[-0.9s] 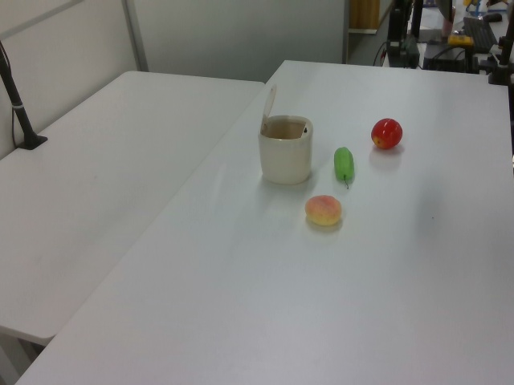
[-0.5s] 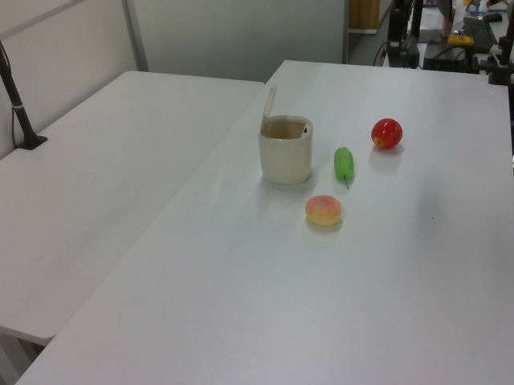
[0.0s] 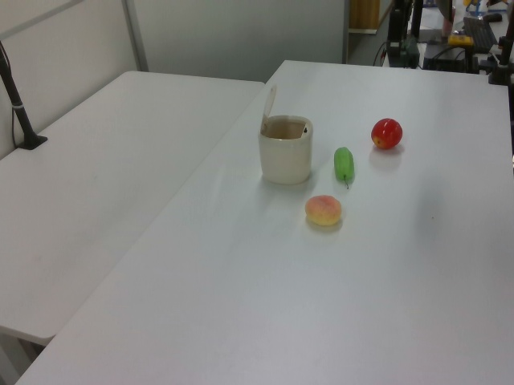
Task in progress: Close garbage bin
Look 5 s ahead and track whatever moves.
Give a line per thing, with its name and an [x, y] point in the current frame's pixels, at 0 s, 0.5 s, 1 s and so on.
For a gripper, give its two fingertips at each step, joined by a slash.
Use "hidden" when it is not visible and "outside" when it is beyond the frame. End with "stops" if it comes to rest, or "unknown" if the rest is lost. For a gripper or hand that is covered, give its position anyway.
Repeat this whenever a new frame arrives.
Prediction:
white garbage bin lid: [268, 109] [268, 109] [268, 109] [268, 109] [268, 109] [268, 109] [268, 109] [268, 109] [269, 109] [277, 116] [283, 122]
gripper: [401, 39]/[394, 56] [399, 48]/[396, 57] [397, 54]/[397, 54] [391, 57]/[391, 57] [347, 56]/[347, 56] [306, 53]/[306, 53] [271, 68]/[271, 68] [260, 80]/[259, 81] [264, 86]/[264, 86] [280, 100]/[280, 100] [294, 114]/[294, 114]

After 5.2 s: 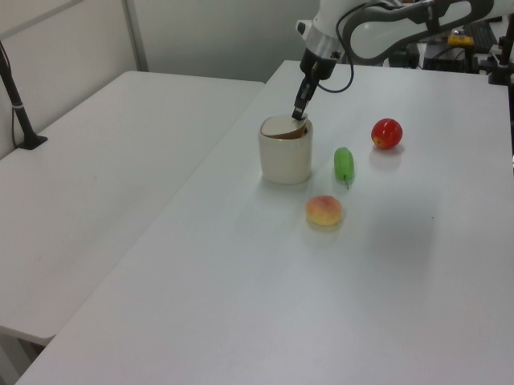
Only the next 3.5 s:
gripper: [296, 118]/[296, 118] [298, 125]/[298, 125] [298, 127]/[298, 127] [298, 126]/[298, 126] [307, 107]/[307, 108] [360, 80]/[360, 80] [393, 62]/[392, 68] [401, 45]/[395, 61]

